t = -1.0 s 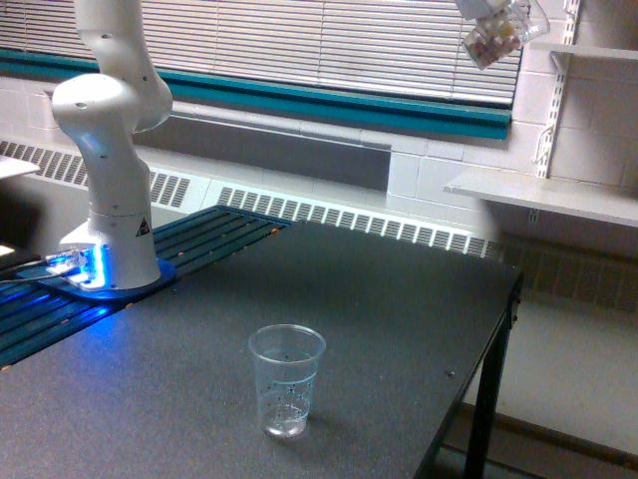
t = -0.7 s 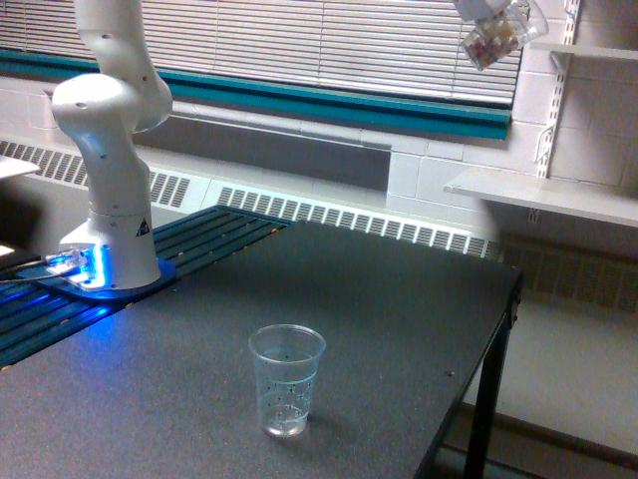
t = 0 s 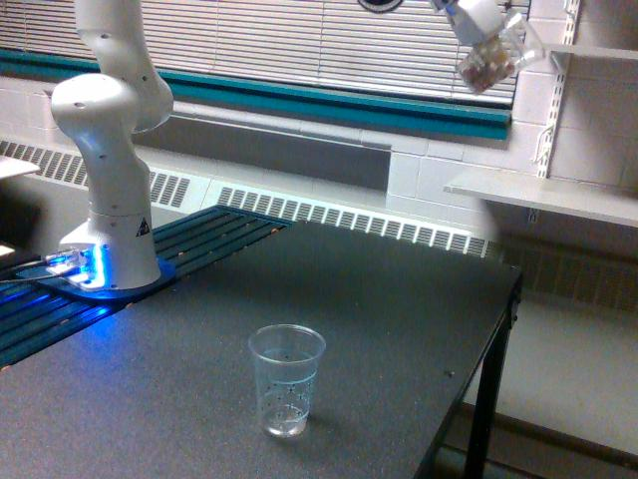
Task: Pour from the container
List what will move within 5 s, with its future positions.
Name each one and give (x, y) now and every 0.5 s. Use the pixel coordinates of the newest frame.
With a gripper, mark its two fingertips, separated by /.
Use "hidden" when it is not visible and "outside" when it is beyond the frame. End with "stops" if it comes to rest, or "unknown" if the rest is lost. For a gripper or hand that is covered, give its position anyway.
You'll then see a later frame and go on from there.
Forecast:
clear plastic jar: (500, 53) (470, 103) (411, 151) (347, 192) (299, 225) (273, 239) (251, 252) (237, 263) (230, 267) (224, 268) (222, 265)
red and white candies: (484, 71) (454, 122) (395, 171) (327, 210) (277, 242) (251, 254) (229, 265) (216, 273) stops
gripper: (498, 66)/(497, 66) (469, 112)/(469, 112) (408, 162)/(409, 162) (344, 204)/(346, 204) (297, 236)/(300, 236) (272, 247)/(275, 247) (247, 261)/(251, 261) (235, 272)/(238, 273) (225, 276)/(229, 276) (221, 272)/(224, 273) (217, 269)/(220, 270)

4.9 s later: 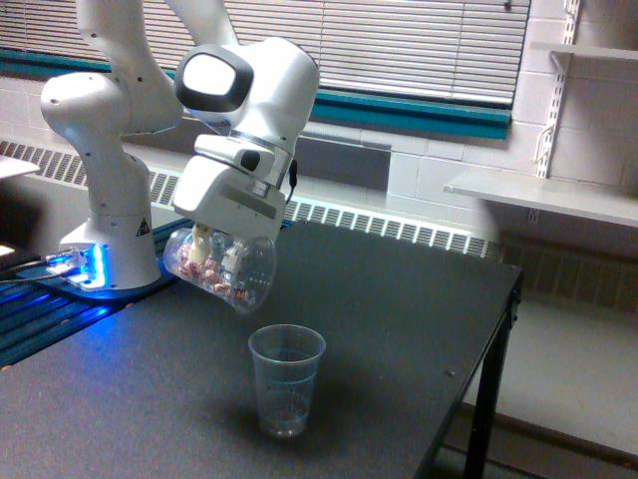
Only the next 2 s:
clear plastic jar: (220, 266) (227, 261) (231, 259) (225, 254) (231, 252)
red and white candies: (209, 275) (222, 273) (245, 308) (276, 369) (296, 410)
clear plastic cup with blue print: (286, 380) (286, 380) (292, 383) (296, 386) (299, 386)
gripper: (218, 271)/(221, 271) (223, 265)/(226, 265) (230, 264)/(233, 265) (221, 260)/(224, 261) (226, 256)/(228, 257)

